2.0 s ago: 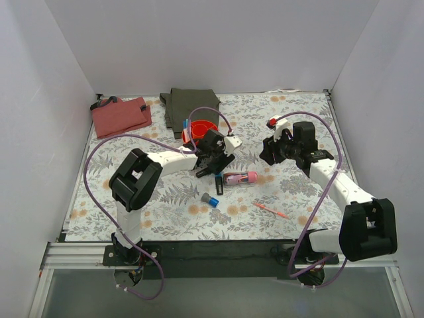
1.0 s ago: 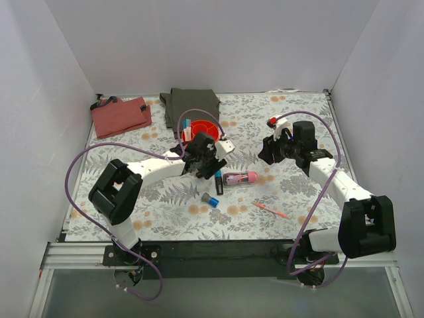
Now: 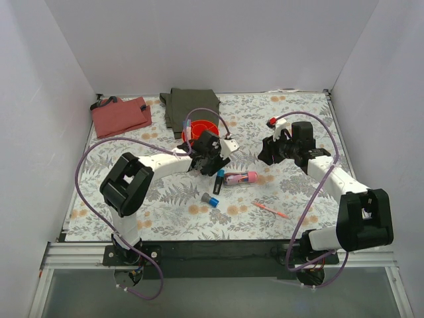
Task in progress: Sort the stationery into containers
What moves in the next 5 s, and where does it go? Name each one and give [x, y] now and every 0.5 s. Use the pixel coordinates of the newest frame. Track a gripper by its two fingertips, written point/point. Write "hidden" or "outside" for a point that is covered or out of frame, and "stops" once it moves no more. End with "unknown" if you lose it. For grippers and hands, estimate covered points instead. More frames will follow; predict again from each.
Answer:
black highlighter with green cap: [211, 168] [211, 167] [219, 149] [195, 121] [189, 115] [189, 125] [191, 128] [191, 133] [191, 144] [191, 144] hidden
robot's left gripper: [213, 163]/[218, 171] [217, 158]/[222, 166] [219, 163]/[222, 168] [221, 98]/[226, 103] [189, 105]/[196, 107] [188, 114]/[194, 116] [190, 118]/[196, 119] [190, 124]/[196, 125] [183, 118]/[196, 122] [199, 134]/[209, 144] [206, 171]/[212, 176]
robot's right gripper: [258, 156]/[266, 151] [260, 155]/[268, 151] [262, 151]/[269, 147] [269, 137]/[276, 132] [272, 138]/[280, 134] [271, 142]/[278, 137] [271, 142]/[278, 138] [271, 146]/[278, 141] [270, 146]/[277, 142] [272, 143]/[280, 138] [273, 148]/[280, 144]

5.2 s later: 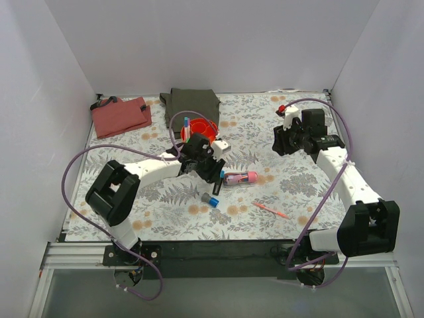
black highlighter with blue cap: [219, 182] [219, 182] [218, 182] [215, 180] [212, 168] [204, 131] [198, 117] [196, 120] [196, 126] [197, 131] [197, 138]
robot's left gripper: [214, 174]/[219, 180] [217, 171]/[223, 177] [221, 174]/[226, 179] [221, 174]/[225, 178] [220, 164]/[224, 168] [211, 104]/[216, 108] [198, 114]/[203, 117] [198, 108]/[203, 111] [198, 118]/[204, 121] [199, 124]/[204, 127] [197, 124]/[206, 129]
robot's right gripper: [273, 148]/[280, 144] [275, 146]/[283, 142] [277, 145]/[284, 142] [277, 145]/[284, 142] [278, 143]/[286, 140] [283, 134]/[291, 131] [287, 139]/[295, 135] [291, 139]/[299, 136] [292, 145]/[300, 141] [291, 148]/[299, 144] [290, 154]/[298, 150]

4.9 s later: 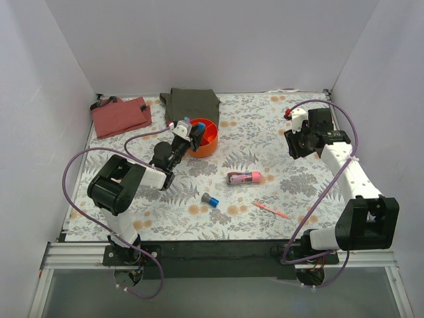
black highlighter with blue cap: [197, 136] [195, 144] [194, 144] hidden [193, 144] [193, 144] [193, 144] [193, 144] hidden [193, 144] [193, 144]
small blue and grey cylinder: [210, 200] [210, 200] [210, 200] [210, 200] hidden hidden hidden hidden hidden hidden [214, 107]
robot's left gripper: [199, 125]/[204, 128] [185, 111]/[197, 118] [202, 147]/[205, 170] [223, 177]/[219, 191] [219, 194]/[216, 208] [217, 198]/[215, 212] [220, 198]/[218, 210] [217, 201]/[216, 209] [226, 179]/[226, 186] [226, 118]/[230, 124] [216, 101]/[222, 106]
robot's right gripper: [290, 153]/[298, 150] [288, 150]/[296, 146] [283, 146]/[291, 141] [278, 174]/[287, 166] [276, 172]/[288, 162] [276, 169]/[287, 160] [276, 169]/[287, 160] [276, 169]/[287, 160] [277, 162]/[289, 153] [281, 157]/[292, 149] [283, 158]/[295, 150]

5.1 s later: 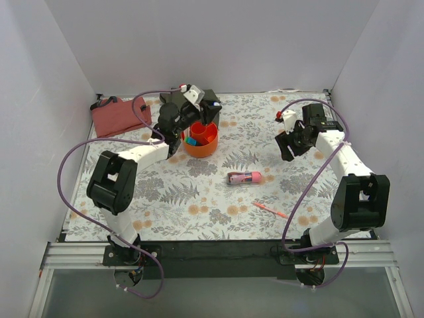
small blue and grey cylinder: [214, 107] [214, 113] [214, 121] [214, 129] [213, 135] [213, 135] hidden [213, 135] stops
clear tube with pink cap: [244, 178] [244, 178] [244, 178] [244, 178] [244, 178] [244, 178] [244, 178] [244, 178] [244, 176] [242, 170] [226, 146]
robot's left gripper: [217, 102]/[222, 106] [217, 109]/[222, 113] [216, 117]/[221, 121] [213, 122]/[222, 129] [209, 96]/[222, 112] [230, 110]/[238, 130] [251, 162]/[255, 178] [255, 172]/[258, 188] [254, 173]/[257, 187] [252, 173]/[253, 182] [238, 121]/[243, 130]
robot's right gripper: [283, 158]/[295, 150] [284, 159]/[297, 151] [285, 159]/[297, 151] [284, 160]/[296, 152] [282, 156]/[294, 148] [280, 157]/[291, 145] [295, 152]/[309, 144] [295, 149]/[311, 142] [295, 149]/[312, 142] [297, 147]/[313, 141] [297, 142]/[313, 137]

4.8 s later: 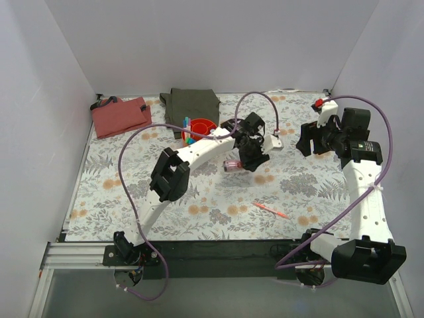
clear tube with pink cap: [241, 165] [209, 125] [200, 117] [200, 118] [199, 119] [200, 121] [200, 129] [198, 134] stops
robot's left gripper: [252, 162]/[254, 171] [221, 99]/[228, 107] [201, 94]/[211, 99] [195, 95]/[206, 99] [197, 105]/[207, 109] [198, 108]/[208, 111] [195, 106]/[208, 110] [188, 97]/[204, 101] [129, 75]/[155, 72] [136, 117]/[159, 114] [134, 116]/[158, 113]
robot's right gripper: [297, 145]/[313, 139] [297, 142]/[313, 137] [298, 138]/[315, 134] [299, 145]/[314, 140] [298, 148]/[313, 143] [297, 152]/[313, 148] [297, 153]/[312, 149] [296, 153]/[311, 148] [267, 193]/[273, 180] [260, 200]/[264, 189] [253, 202]/[258, 194]

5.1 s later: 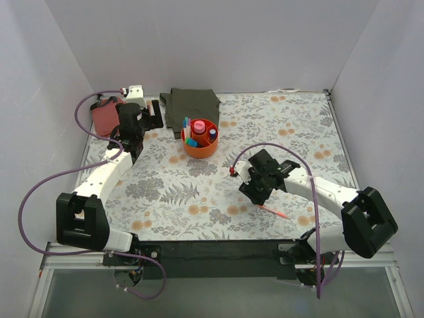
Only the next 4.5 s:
thin orange pen: [270, 210] [270, 210] [270, 209] [270, 196] [251, 126] [223, 102] [201, 103] [201, 108] [202, 117] [196, 121]
robot's left gripper: [134, 116]/[158, 113] [134, 115]/[157, 112] [133, 116]/[157, 113] [134, 115]/[156, 113] [149, 109]/[151, 109] [171, 126]/[172, 126] [173, 129]/[175, 129] [174, 130]/[175, 130] [173, 130]/[176, 130] [156, 116]/[172, 116]
robot's right gripper: [253, 202]/[258, 194] [253, 205]/[256, 199] [255, 204]/[257, 200] [254, 187]/[254, 187] [238, 105]/[238, 105] [215, 86]/[215, 86] [196, 92]/[196, 92] [199, 97]/[199, 97] [199, 107]/[205, 101] [218, 89]/[232, 80]

